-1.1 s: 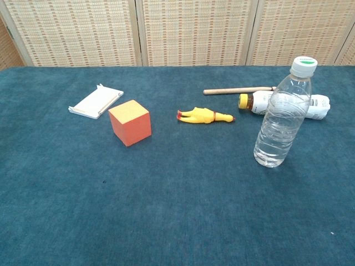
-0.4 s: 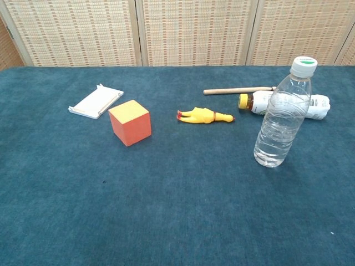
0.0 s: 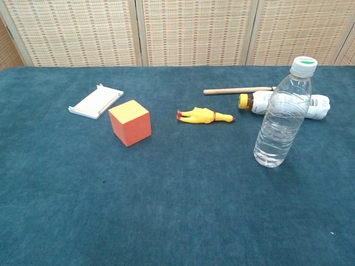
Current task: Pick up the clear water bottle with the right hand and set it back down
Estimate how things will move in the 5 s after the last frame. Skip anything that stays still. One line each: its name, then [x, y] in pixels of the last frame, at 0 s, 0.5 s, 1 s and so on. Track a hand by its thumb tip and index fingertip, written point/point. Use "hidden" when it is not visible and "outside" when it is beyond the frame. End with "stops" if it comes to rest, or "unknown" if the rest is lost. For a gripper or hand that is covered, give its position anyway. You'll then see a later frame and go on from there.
clear water bottle: [285, 114] [285, 114] [285, 114] [298, 107] [326, 68] [318, 73] [317, 63] [327, 58] [314, 60] [319, 64] [319, 68]
right robot hand: outside [338, 144]/[318, 83] [295, 134]/[277, 83] [297, 112]/[286, 88] [320, 81]/[316, 42] [319, 79]/[309, 48] [328, 59]/[314, 38] [327, 67]/[320, 34] [319, 66]/[308, 38] [318, 73]/[309, 47] [318, 79]/[308, 53]

